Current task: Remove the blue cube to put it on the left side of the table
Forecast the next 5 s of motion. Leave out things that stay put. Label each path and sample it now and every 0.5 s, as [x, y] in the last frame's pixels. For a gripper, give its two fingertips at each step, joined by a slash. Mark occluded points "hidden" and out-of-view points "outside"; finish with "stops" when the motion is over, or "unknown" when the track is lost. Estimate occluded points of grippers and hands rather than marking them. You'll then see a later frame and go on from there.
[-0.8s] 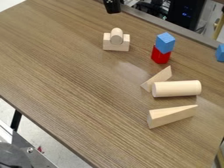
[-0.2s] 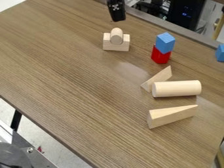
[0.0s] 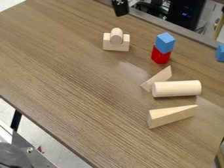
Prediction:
blue cube: [165, 43] [165, 43] [165, 43] [165, 43] [165, 43] [165, 43] [165, 43] [159, 28] [133, 6] [87, 0] [64, 4]
black robot gripper: [123, 15]/[117, 2] [139, 14]/[130, 1] [157, 21]/[146, 7] [172, 31]/[160, 17] [176, 37]/[164, 21] [174, 43]/[163, 27] [168, 51]/[159, 35] [161, 39]/[152, 28] [138, 17]/[125, 8] [93, 6]/[80, 1] [71, 12]/[56, 8]

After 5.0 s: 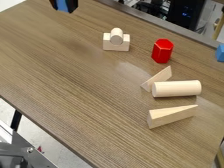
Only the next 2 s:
blue cube: [64, 4] [67, 1] [66, 19] [64, 31] [64, 32]
black robot gripper: [71, 12]/[56, 8] [73, 9]/[61, 5] [70, 28]/[64, 21] [65, 40]/[63, 31] [64, 42]/[62, 29]

